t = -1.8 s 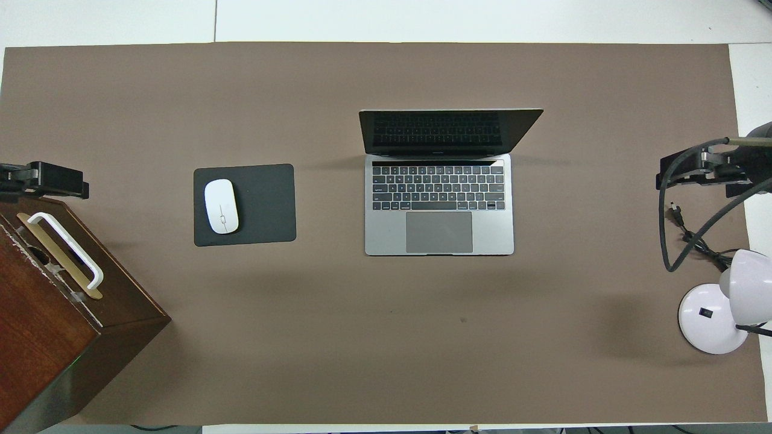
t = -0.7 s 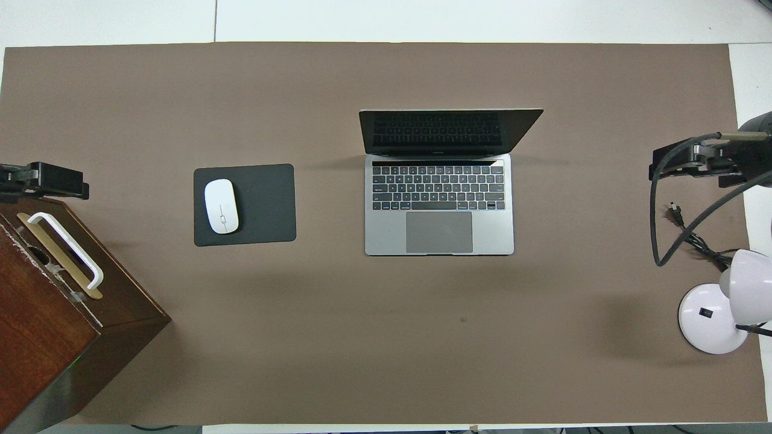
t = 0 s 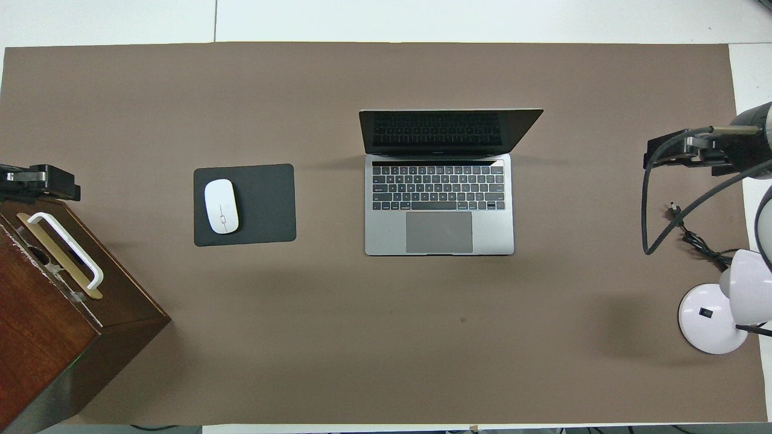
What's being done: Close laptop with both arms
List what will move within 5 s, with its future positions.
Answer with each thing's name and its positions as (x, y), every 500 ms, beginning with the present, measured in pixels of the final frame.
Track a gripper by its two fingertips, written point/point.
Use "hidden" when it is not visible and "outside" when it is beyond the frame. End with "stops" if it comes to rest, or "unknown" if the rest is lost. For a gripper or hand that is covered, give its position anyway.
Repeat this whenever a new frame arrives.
robot's left gripper: (56, 194)/(43, 195) (52, 178)/(51, 178) (93, 165)/(92, 165) (201, 188)/(201, 188) (283, 242)/(282, 242) (325, 248)/(324, 248) (366, 247)/(366, 247) (369, 240)/(369, 240) (372, 233)/(372, 233) (369, 221)/(368, 221) (368, 223)/(368, 223)
robot's right gripper: (709, 164)/(646, 158) (691, 157)/(632, 161) (664, 135)/(621, 145) (598, 113)/(598, 113) (563, 85)/(563, 86) (539, 67)/(539, 67) (518, 70)/(517, 70) (505, 84)/(505, 85) (494, 102)/(494, 102) stops

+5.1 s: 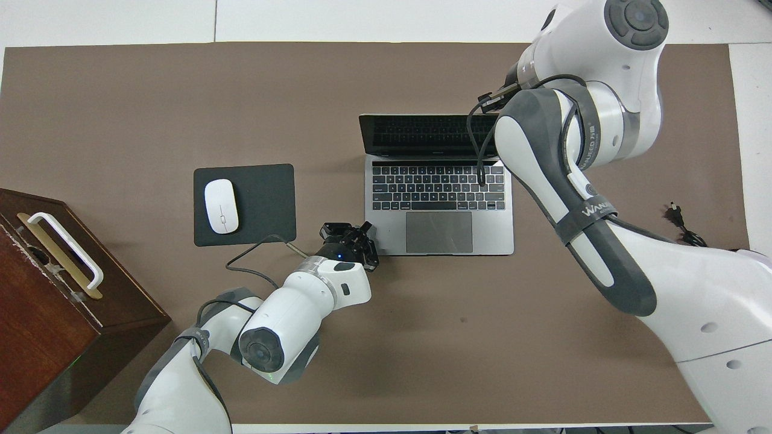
silver laptop: (443, 183) (443, 186) (443, 190) (442, 200) stops
robot's right gripper: (494, 104)/(494, 104) (494, 109)/(494, 109) (491, 120)/(491, 120) (493, 141)/(493, 141) (491, 158)/(491, 158) (483, 177)/(483, 178) (484, 187)/(484, 187) (485, 192)/(485, 192) (486, 194)/(485, 194) (488, 194)/(488, 195) (501, 193)/(501, 194)

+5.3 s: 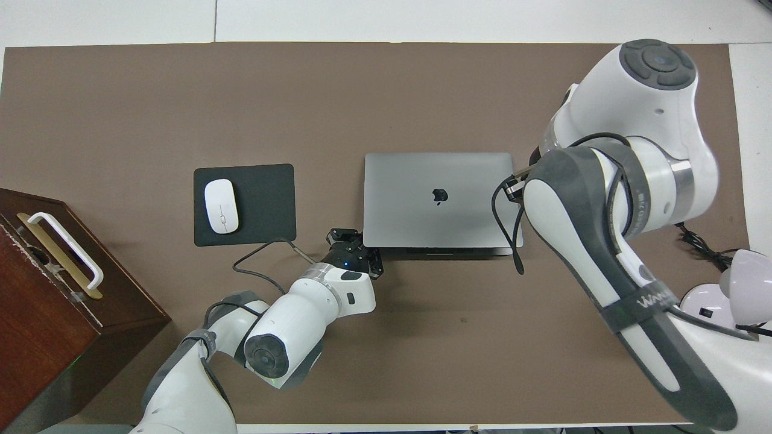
robot's left gripper: (374, 230)/(373, 230) (365, 243)/(365, 243) (350, 263)/(350, 262) (309, 284)/(309, 284) (208, 281)/(199, 277) (99, 263)/(35, 255) (41, 241)/outside (44, 183)/outside (79, 217)/(15, 235) (66, 222)/outside (50, 218)/outside
robot's right gripper: (520, 198)/(520, 198) (589, 199)/(573, 203) (649, 196)/(594, 208) (662, 196)/(607, 206) (686, 190)/(630, 197) (697, 179)/(637, 188) (703, 176)/(643, 185) (726, 178)/(664, 185) (742, 169)/(678, 175) (740, 169)/(676, 174) (742, 162)/(678, 168)

